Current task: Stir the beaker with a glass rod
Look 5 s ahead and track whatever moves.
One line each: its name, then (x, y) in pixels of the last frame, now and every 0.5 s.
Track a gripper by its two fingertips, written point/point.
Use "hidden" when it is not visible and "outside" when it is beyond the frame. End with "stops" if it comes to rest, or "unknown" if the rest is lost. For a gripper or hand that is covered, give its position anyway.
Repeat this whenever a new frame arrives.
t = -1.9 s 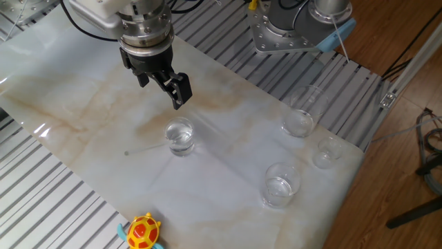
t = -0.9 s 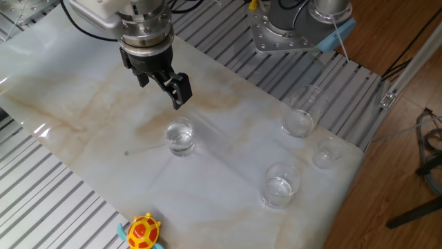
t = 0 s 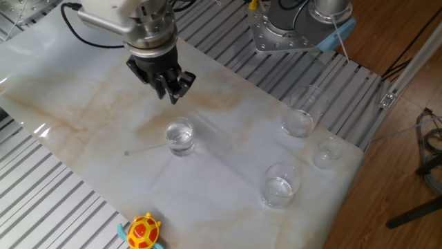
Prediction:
gripper: (171, 98)/(170, 98) (172, 98)/(171, 98) (167, 97)/(166, 97) (164, 101)/(163, 101) (169, 98)/(160, 95) (170, 100)/(154, 96) (171, 106)/(151, 101) (172, 108)/(152, 103) (170, 119)/(150, 114) (171, 111)/(150, 105) (170, 113)/(149, 107)

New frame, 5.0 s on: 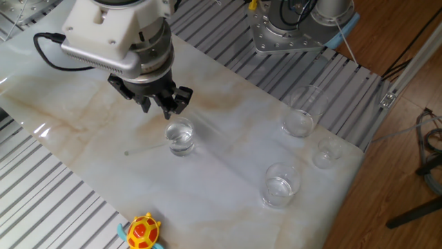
gripper: (170, 113)/(149, 107) (168, 115)/(147, 108) (173, 126)/(152, 118) (174, 135)/(154, 125) (170, 134)/(149, 124) (165, 138)/(143, 129) (168, 145)/(141, 137) (169, 145)/(142, 138) (166, 140)/(140, 134) (169, 137)/(141, 131) (172, 144)/(144, 137)

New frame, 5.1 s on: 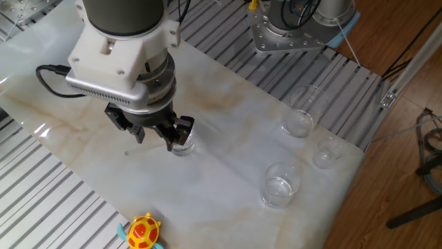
gripper: (172, 144)/(144, 137) (167, 133)/(139, 126) (163, 129)/(135, 122) (157, 133)/(130, 124) (156, 147)/(131, 136) (157, 150)/(132, 138) (157, 151)/(132, 139) (154, 149)/(129, 137) (153, 140)/(128, 128) (155, 144)/(131, 132) (147, 153)/(123, 141)

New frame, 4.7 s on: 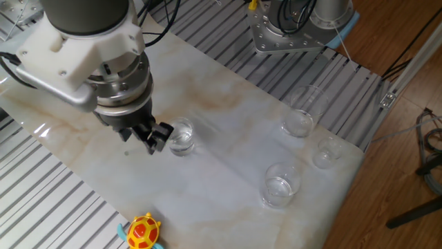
gripper: (154, 147)/(129, 135) (145, 155)/(121, 143) (142, 161)/(119, 149) (149, 158)/(127, 146) (151, 156)/(131, 146) (149, 153)/(130, 143) (149, 152)/(129, 143) (149, 154)/(127, 145) (147, 155)/(124, 146) (142, 162)/(119, 153) (144, 162)/(121, 153)

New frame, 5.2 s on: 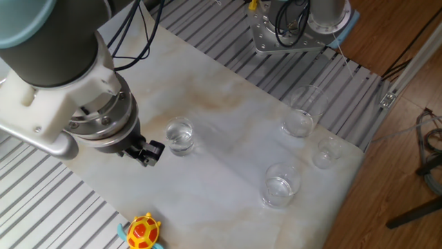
gripper: (147, 160)/(125, 150) (151, 155)/(129, 146) (148, 156)/(126, 147) (145, 168)/(121, 159) (140, 172)/(116, 163) (139, 174)/(115, 164) (141, 167)/(117, 158) (145, 162)/(123, 154) (148, 160)/(128, 153) (148, 159)/(131, 153) (147, 159)/(132, 153)

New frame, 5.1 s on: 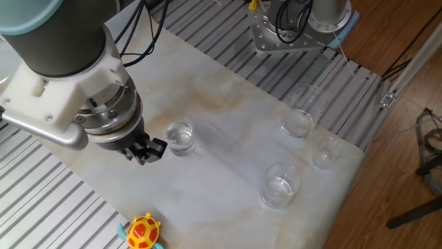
clear glass rod: (157, 147) (157, 147) (157, 147) (157, 147) (157, 147) (157, 147) (156, 146) (155, 142) (155, 140) (156, 138) (157, 136)
gripper: (146, 158)/(133, 154) (145, 158)/(133, 154) (144, 158)/(134, 154) (144, 158)/(135, 155) (140, 157)/(140, 157) (142, 157)/(141, 157) (142, 152)/(141, 152) (139, 146)/(139, 146) (137, 143)/(137, 143) (140, 139)/(140, 139) (144, 137)/(143, 137)

